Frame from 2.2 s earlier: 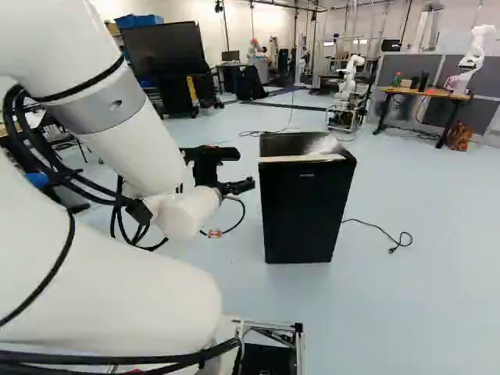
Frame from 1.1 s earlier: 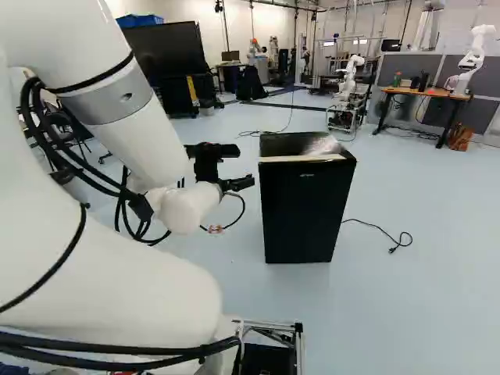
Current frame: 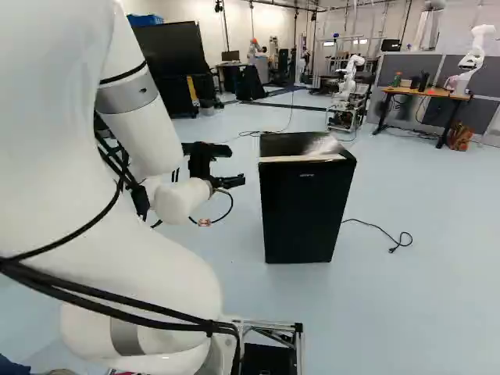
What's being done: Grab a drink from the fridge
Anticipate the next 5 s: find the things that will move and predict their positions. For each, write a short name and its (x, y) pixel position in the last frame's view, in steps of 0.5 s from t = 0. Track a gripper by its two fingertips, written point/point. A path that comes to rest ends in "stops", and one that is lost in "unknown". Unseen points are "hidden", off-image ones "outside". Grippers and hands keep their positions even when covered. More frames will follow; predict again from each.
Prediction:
gripper with orange fingertips: (209, 166)/(243, 177) (209, 168)/(241, 177) (215, 170)/(244, 178) (225, 171)/(250, 182) (236, 173)/(258, 185) (242, 172)/(262, 186) (241, 170)/(260, 183) (244, 167)/(262, 181) (246, 166)/(264, 181) (248, 166)/(266, 180) (252, 166)/(269, 181)

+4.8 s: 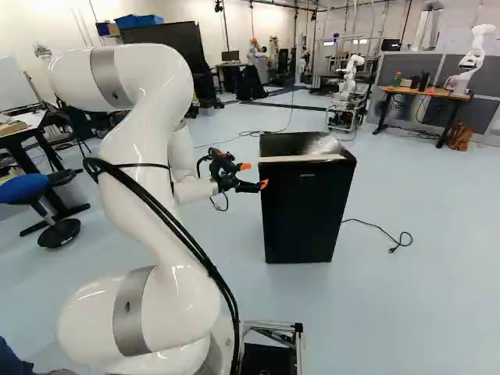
gripper with orange fingertips: (251, 166)/(268, 180) (254, 166)/(271, 181) (258, 166)/(274, 181) (260, 170)/(277, 186) (256, 175)/(274, 190) (248, 178)/(267, 192) (236, 178)/(257, 190) (231, 175)/(251, 188) (232, 173)/(251, 186) (235, 170)/(252, 184) (239, 167)/(255, 183)

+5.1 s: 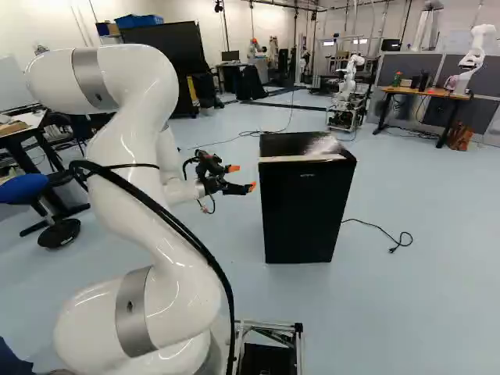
black mini fridge door: (305, 209) (305, 209) (305, 209) (305, 209) (305, 209) (305, 211) (305, 215) (306, 219) (308, 222) stops
gripper with orange fingertips: (240, 167)/(255, 183) (245, 167)/(261, 183) (251, 166)/(266, 184) (256, 166)/(269, 184) (260, 166)/(272, 185) (262, 168)/(276, 188) (263, 174)/(279, 194) (265, 182)/(281, 202) (261, 191)/(279, 211) (255, 193)/(273, 211) (261, 192)/(278, 212)

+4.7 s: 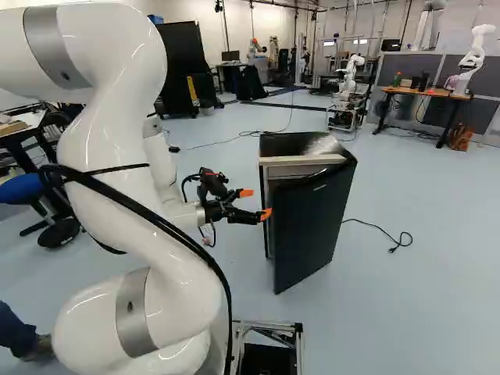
black mini fridge door: (309, 225) (309, 225) (309, 224) (309, 224) (309, 224) (309, 224) (312, 228) (319, 234) (329, 238) (342, 241) (355, 244)
gripper with orange fingertips: (253, 192)/(271, 209) (266, 192)/(282, 213) (270, 193)/(284, 215) (263, 189)/(278, 210) (260, 186)/(275, 206) (274, 184)/(285, 207) (291, 187)/(299, 215) (311, 197)/(313, 228) (331, 209)/(326, 243) (353, 213)/(342, 248) (374, 215)/(358, 251)

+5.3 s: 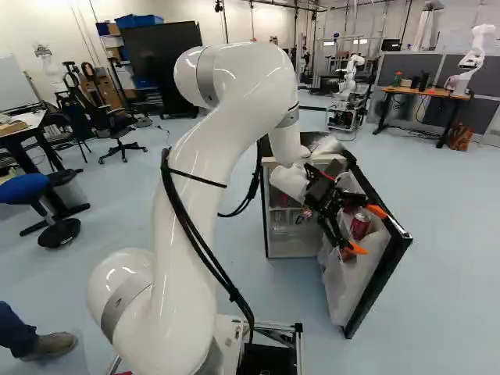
black mini fridge door: (362, 245) (373, 245) stops
gripper with orange fingertips: (386, 216)/(368, 252) (407, 219)/(384, 254) (404, 219)/(387, 257) (380, 200)/(384, 237) (359, 189)/(374, 222) (346, 184)/(369, 212) (327, 180)/(356, 204) (305, 181)/(338, 199) (285, 183)/(320, 196) (275, 185)/(310, 194) (267, 188)/(302, 194)

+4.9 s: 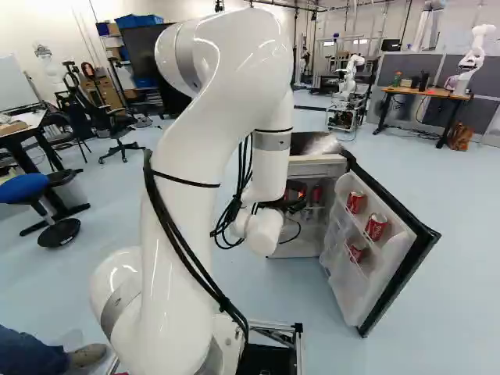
gripper with orange fingertips: (266, 187)/(302, 193) (267, 194)/(303, 198) (266, 201)/(300, 203) (266, 204)/(300, 206) (267, 205)/(301, 206) (270, 202)/(303, 203) (274, 199)/(306, 199) (275, 198)/(307, 198) (275, 196)/(306, 196) stops

